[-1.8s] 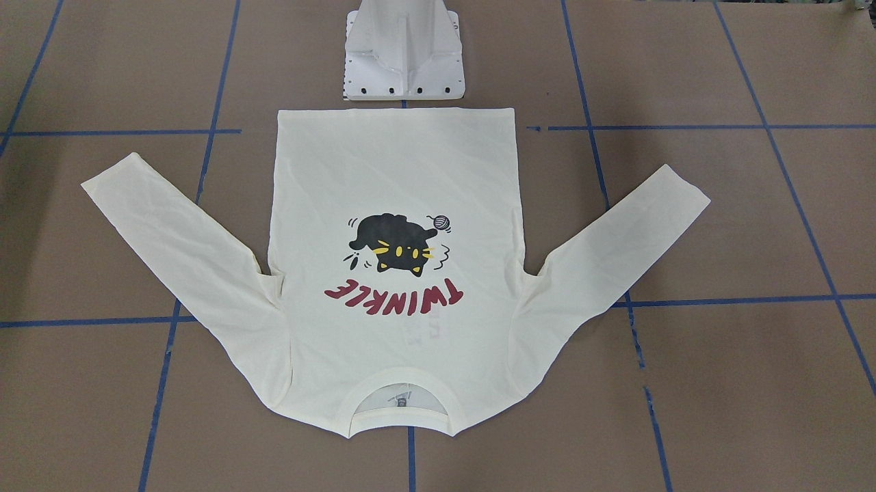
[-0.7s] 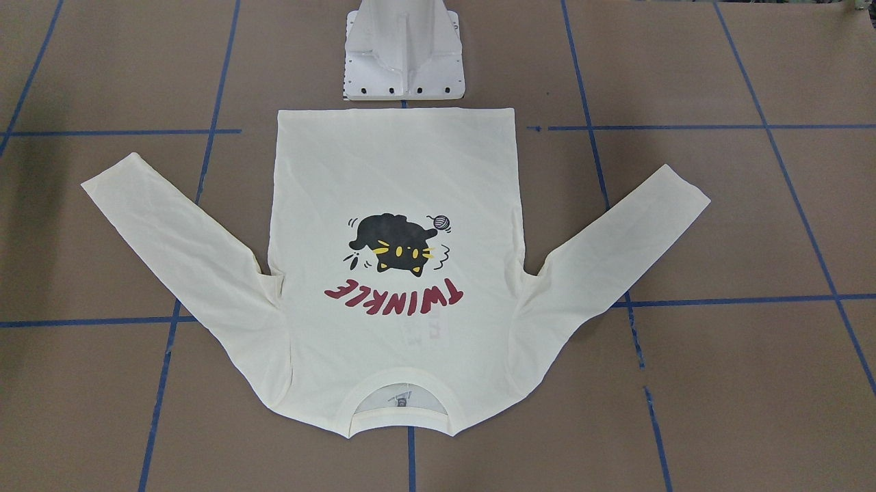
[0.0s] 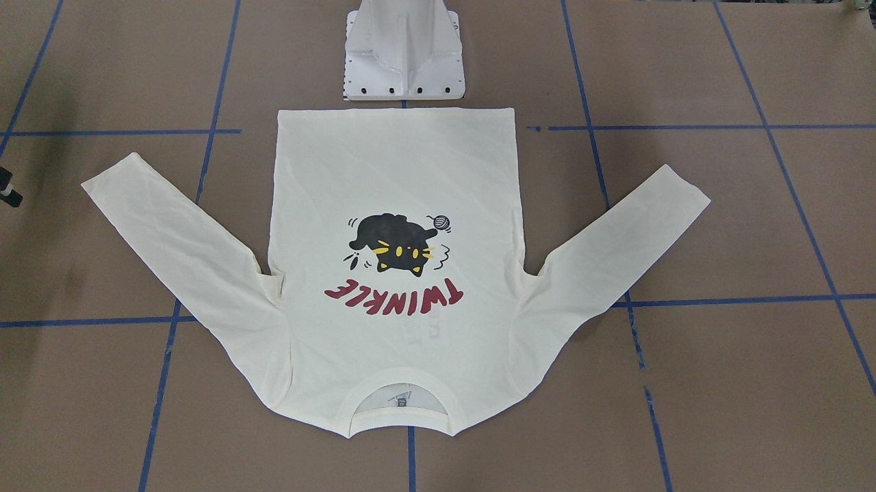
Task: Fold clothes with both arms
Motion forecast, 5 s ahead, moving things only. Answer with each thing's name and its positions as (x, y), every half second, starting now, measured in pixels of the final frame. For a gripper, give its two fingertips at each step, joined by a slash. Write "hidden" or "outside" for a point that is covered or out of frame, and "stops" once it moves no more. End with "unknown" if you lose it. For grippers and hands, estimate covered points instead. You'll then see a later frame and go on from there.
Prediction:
robot's right gripper: (34, 195)/outside (102, 171)/(58, 171) (133, 171)/(90, 169) (128, 174)/(85, 170) (128, 175)/(85, 171) (130, 176)/(87, 172) (129, 179)/(98, 176) (124, 175)/(115, 174) (126, 172)/(125, 172) (140, 184)/(139, 184) (192, 235)/(190, 235)

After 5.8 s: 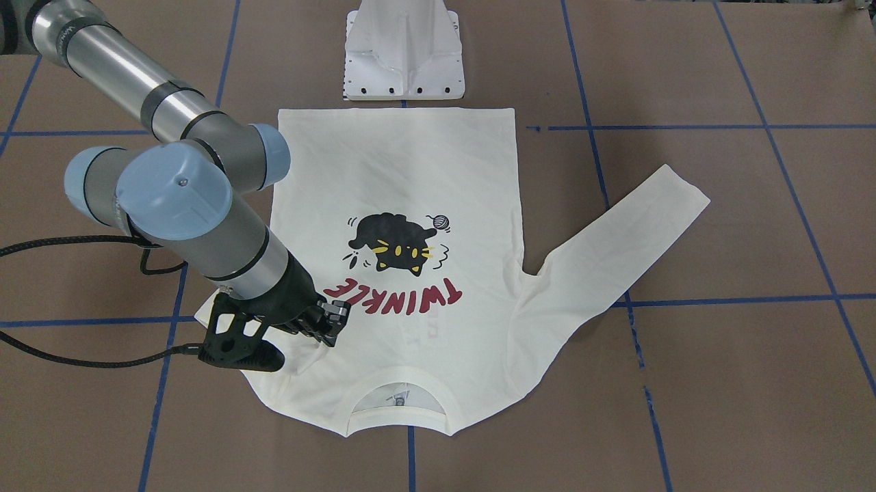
robot's left gripper: outside outside outside outside outside outside/(848, 192) (791, 207)/(749, 210) (697, 186)/(663, 196) (689, 176)/(657, 189) (702, 178)/(669, 192) (702, 181)/(671, 194)
robot's right gripper: (331, 341)/(329, 340) (437, 343)/(435, 343) (501, 332)/(500, 333) (523, 321)/(521, 321) (556, 309)/(520, 316) (552, 303)/(495, 309) (422, 299)/(364, 296) (221, 284)/(160, 288) (107, 275)/(43, 283) (87, 271)/(23, 279) (80, 271)/(16, 279)

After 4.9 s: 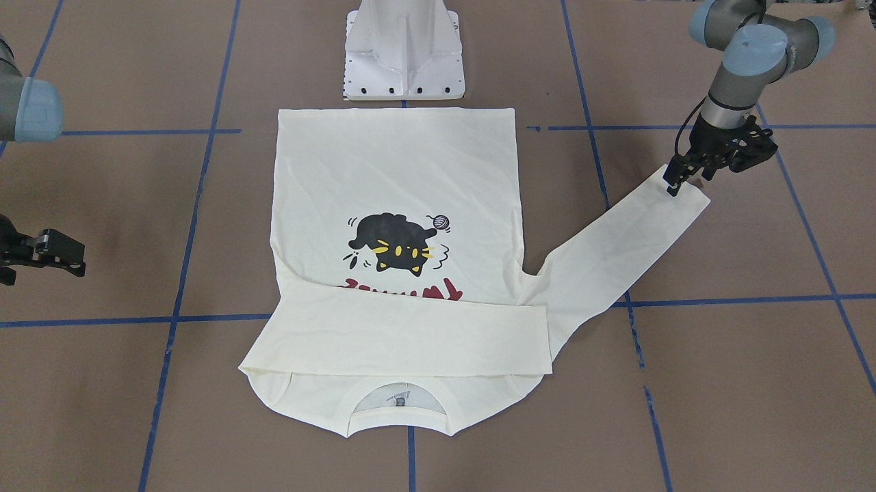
cream long-sleeve cat shirt: (424, 273) (424, 273) (424, 273) (424, 273) (424, 273) (422, 275) (417, 276) (405, 275) (400, 274) stops
robot's left gripper: (704, 180)/(671, 194) (699, 182)/(671, 194) (692, 186)/(675, 194) (683, 190)/(680, 191) (669, 183)/(668, 184) (637, 205)/(636, 206) (575, 241)/(574, 241) (465, 287)/(463, 287) (336, 307)/(334, 307) (299, 316)/(297, 317) (282, 316)/(281, 316)
robot's right gripper: (81, 271)/(17, 279) (78, 271)/(14, 279) (78, 271)/(14, 279) (78, 271)/(14, 279) (67, 268)/(3, 275) (40, 256)/outside (14, 247)/outside (2, 244)/outside stops

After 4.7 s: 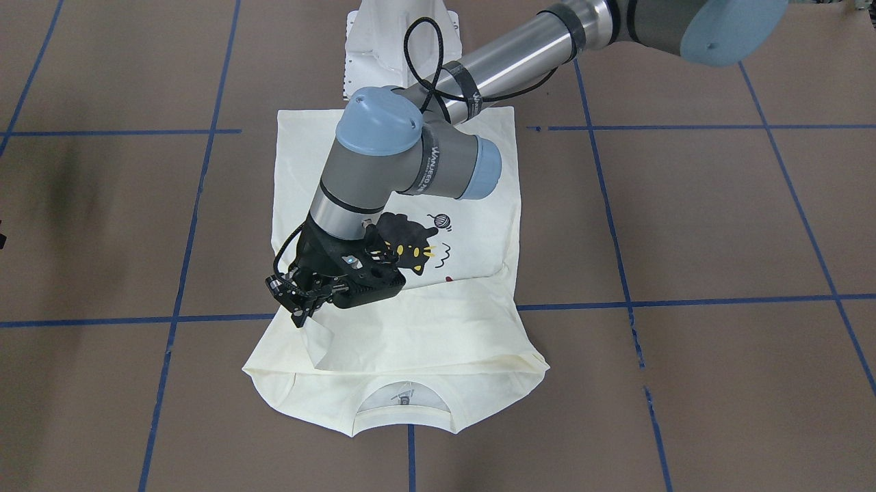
robot's left gripper: (298, 322)/(296, 323) (271, 308)/(269, 308) (262, 302)/(257, 303) (263, 288)/(219, 293) (303, 293)/(246, 296) (389, 277)/(336, 278) (485, 224)/(434, 221) (560, 185)/(509, 177) (582, 171)/(530, 163) stops
robot's right gripper: (1, 243)/outside (1, 246)/outside (1, 247)/outside (2, 248)/outside (10, 253)/outside (59, 251)/(5, 251) (143, 224)/(94, 223) (239, 179)/(195, 176) (298, 138)/(257, 136) (305, 121)/(266, 118) (302, 122)/(265, 119)

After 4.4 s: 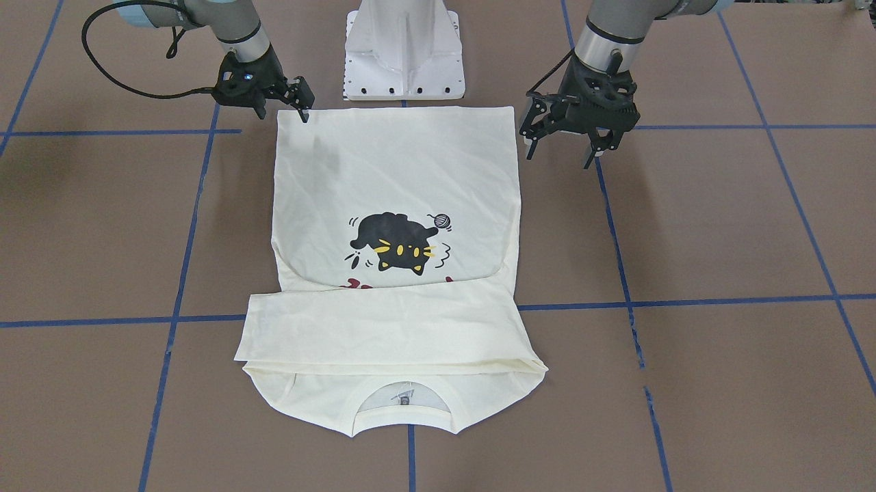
robot's left gripper: (581, 167)/(529, 158) (580, 166)/(528, 156) (580, 166)/(528, 157) (581, 166)/(529, 157) (580, 166)/(531, 162) (538, 131)/(497, 133) (522, 108)/(485, 114) (521, 110)/(488, 117) (520, 112)/(492, 119) (514, 115)/(498, 119) (504, 115)/(503, 115)
robot's right gripper: (306, 122)/(266, 119) (303, 122)/(265, 118) (299, 124)/(269, 121) (289, 124)/(283, 123) (290, 120)/(288, 120) (295, 110)/(293, 110) stops

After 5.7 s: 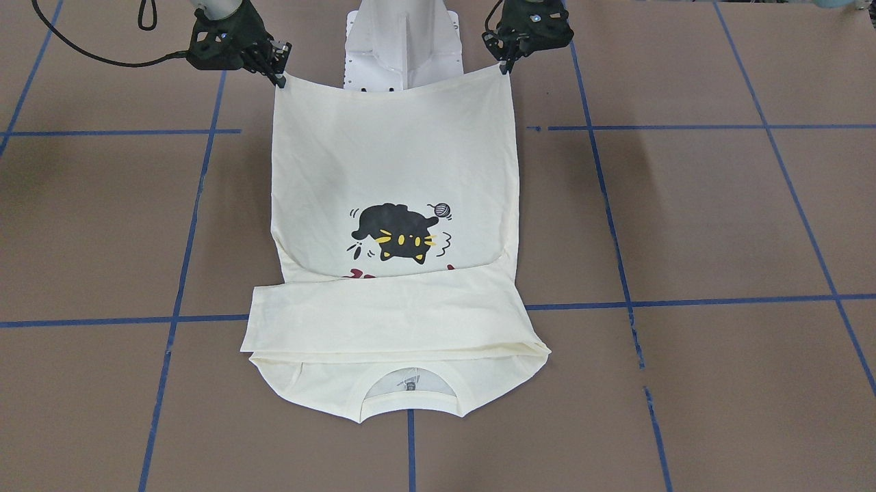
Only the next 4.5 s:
cream long-sleeve cat shirt: (396, 251) (396, 218) (396, 219) (398, 241) (399, 258) (401, 268) (402, 276) stops
robot's left gripper: (504, 73)/(503, 73) (493, 34)/(492, 34) (500, 46)/(499, 45) (523, 92)/(521, 92) (536, 171)/(535, 171) (565, 249)/(563, 249) (556, 293)/(554, 294) (561, 306)/(560, 307) (558, 308)/(557, 308) (554, 307)/(552, 307)
robot's right gripper: (284, 87)/(282, 87) (283, 48)/(282, 48) (280, 66)/(279, 66) (279, 134)/(278, 134) (269, 214)/(267, 214) (276, 279)/(274, 279) (265, 314)/(263, 313) (259, 321)/(257, 320) (264, 320)/(263, 319) (274, 318)/(265, 314)

